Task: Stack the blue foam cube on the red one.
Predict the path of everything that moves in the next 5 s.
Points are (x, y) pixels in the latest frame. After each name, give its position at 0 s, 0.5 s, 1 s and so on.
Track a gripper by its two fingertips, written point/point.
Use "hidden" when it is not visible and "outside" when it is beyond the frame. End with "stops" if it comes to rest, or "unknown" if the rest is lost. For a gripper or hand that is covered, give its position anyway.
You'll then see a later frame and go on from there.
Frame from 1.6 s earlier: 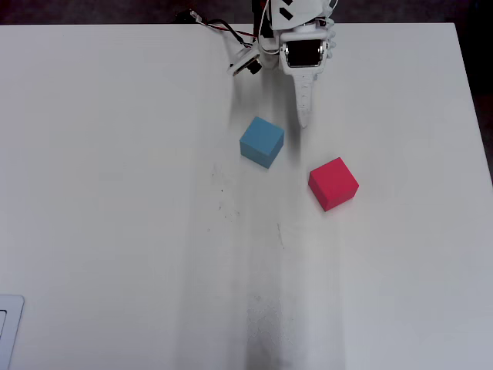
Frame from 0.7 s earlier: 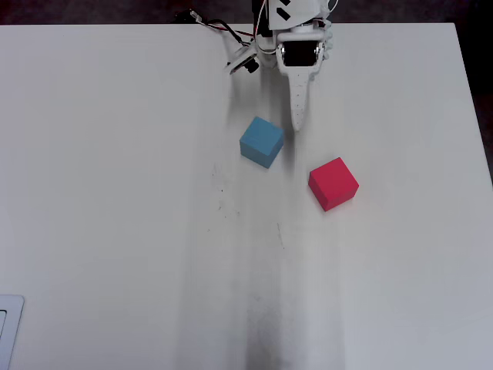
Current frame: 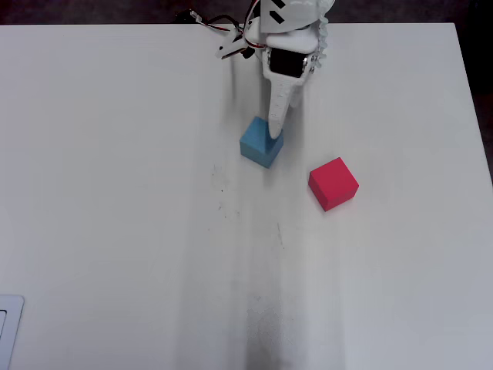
blue foam cube: (262, 142) (262, 142) (262, 142) (262, 141) (263, 139) (264, 138) (306, 141) (342, 159) (342, 173) (342, 175) (339, 170)
gripper: (295, 115)/(280, 131) (273, 117)/(251, 136) (268, 130)/(246, 148) (268, 139)/(252, 151) (269, 135)/(261, 142) (268, 134)/(259, 140) (312, 127)/(306, 133) (345, 150)/(341, 158) (345, 167)/(341, 176) (344, 162)/(341, 171) (341, 156)/(337, 164)

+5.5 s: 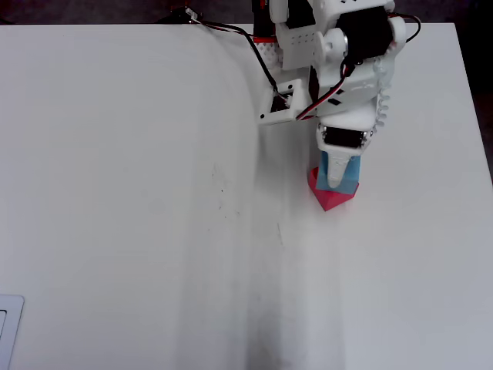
gripper: (337, 158)/(334, 166) (337, 157)/(324, 184) (346, 131)/(335, 152) (323, 88)/(320, 91) (306, 103)/(305, 104) (298, 110)/(297, 111) (296, 114)/(295, 115) (293, 114)/(292, 115) stops

